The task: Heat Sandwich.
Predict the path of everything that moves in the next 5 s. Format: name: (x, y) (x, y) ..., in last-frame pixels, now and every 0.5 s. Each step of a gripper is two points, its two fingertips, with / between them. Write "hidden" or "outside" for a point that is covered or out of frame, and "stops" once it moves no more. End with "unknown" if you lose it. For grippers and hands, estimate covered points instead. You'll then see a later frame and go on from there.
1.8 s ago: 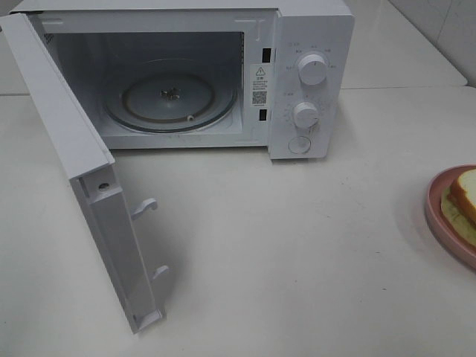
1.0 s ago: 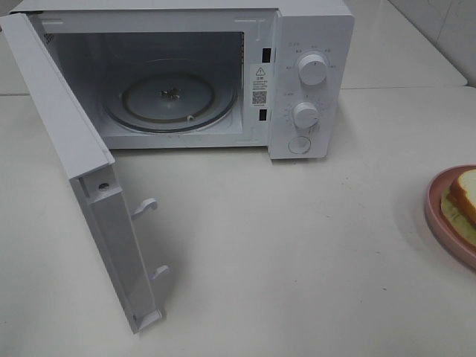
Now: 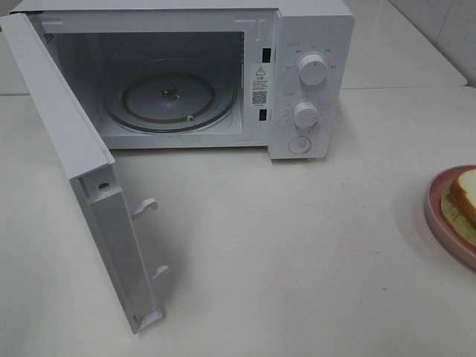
white microwave door: (77, 164) (77, 164) (77, 164) (77, 164) (80, 162) (83, 161) (87, 159) (117, 138) (143, 113) (151, 97) (152, 94)
black robot gripper: outside outside outside outside outside outside (43, 110)/(47, 116) (89, 99)/(94, 104) (137, 83)/(144, 87) (169, 66)/(176, 68) (200, 57)/(207, 58)

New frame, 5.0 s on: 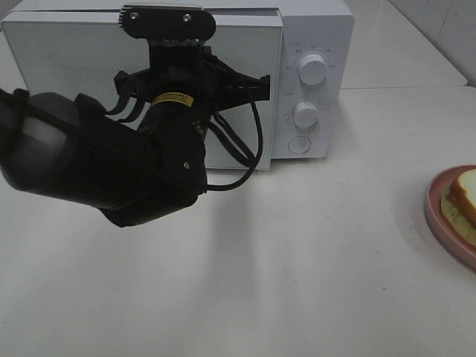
black robot gripper: (200, 57)/(207, 58) (202, 52)/(209, 54) (205, 51)/(212, 52) (206, 55)/(213, 56) (201, 66)/(209, 68) (186, 82)/(193, 86) (152, 96)/(158, 101) outside outside outside outside

